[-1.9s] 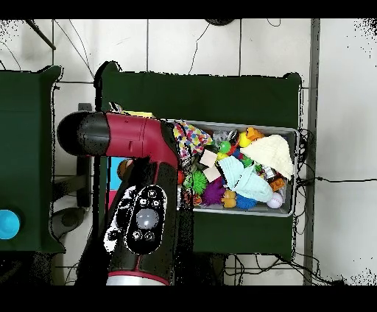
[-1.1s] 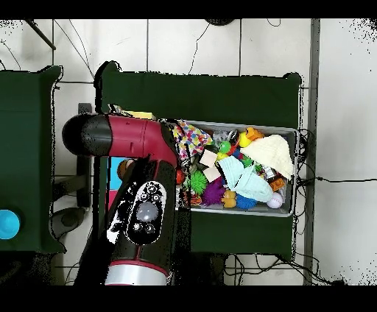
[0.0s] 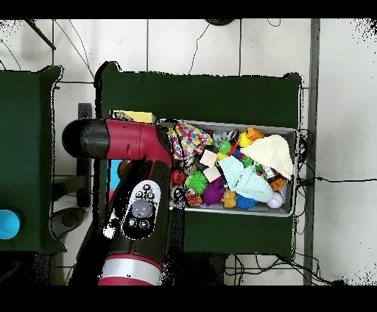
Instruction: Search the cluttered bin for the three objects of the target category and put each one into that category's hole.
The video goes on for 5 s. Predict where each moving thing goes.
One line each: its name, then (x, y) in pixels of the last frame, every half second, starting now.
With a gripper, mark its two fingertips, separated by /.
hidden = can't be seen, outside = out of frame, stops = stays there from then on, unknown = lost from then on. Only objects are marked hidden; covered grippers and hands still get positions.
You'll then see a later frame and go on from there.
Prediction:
gripper: (132, 129)/(132, 129) (131, 132)/(131, 132) (136, 133)/(136, 133) (140, 134)/(140, 134) (139, 133)/(139, 133) (136, 131)/(136, 131) (133, 128)/(133, 128) (132, 127)/(132, 127) (132, 123)/(132, 123) (134, 126)/(134, 126) (133, 131)/(133, 131)

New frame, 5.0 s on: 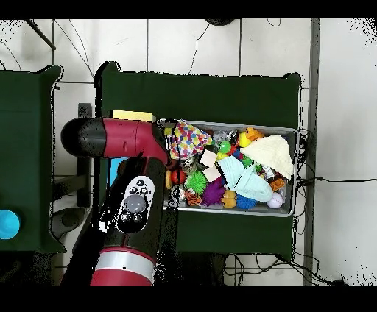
gripper: (133, 130)/(133, 130) (131, 132)/(131, 132) (132, 132)/(132, 132) (127, 126)/(127, 126) (122, 120)/(122, 120) (122, 109)/(122, 109) (133, 97)/(133, 97) (142, 79)/(142, 79) (160, 72)/(160, 72) (183, 75)/(183, 75) (189, 91)/(189, 91)

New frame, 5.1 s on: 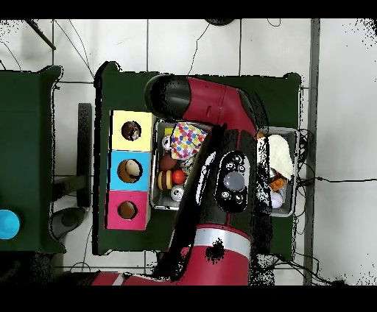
gripper: (189, 93)/(189, 93) (187, 103)/(189, 104) (183, 111)/(195, 114) (183, 116)/(195, 117) (181, 126)/(192, 128) (185, 134)/(196, 135) (188, 138)/(199, 139) (186, 140)/(196, 141) (183, 141)/(193, 142) (188, 141)/(188, 141) (188, 141)/(188, 141)

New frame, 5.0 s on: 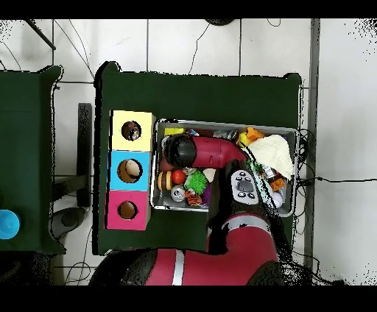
polka-dot cloth: (188, 142) (182, 138) (160, 134) (131, 137) (122, 141) (123, 140) (131, 137) (138, 135) (141, 135) (139, 133) (135, 131)
gripper: (187, 141)/(187, 141) (177, 132)/(177, 132) (154, 130)/(154, 130) (125, 134)/(125, 134) (116, 139)/(116, 139) (122, 137)/(122, 137) (136, 131)/(136, 131) (143, 131)/(143, 131) (143, 132)/(143, 132) (140, 130)/(140, 130) (135, 129)/(135, 129)

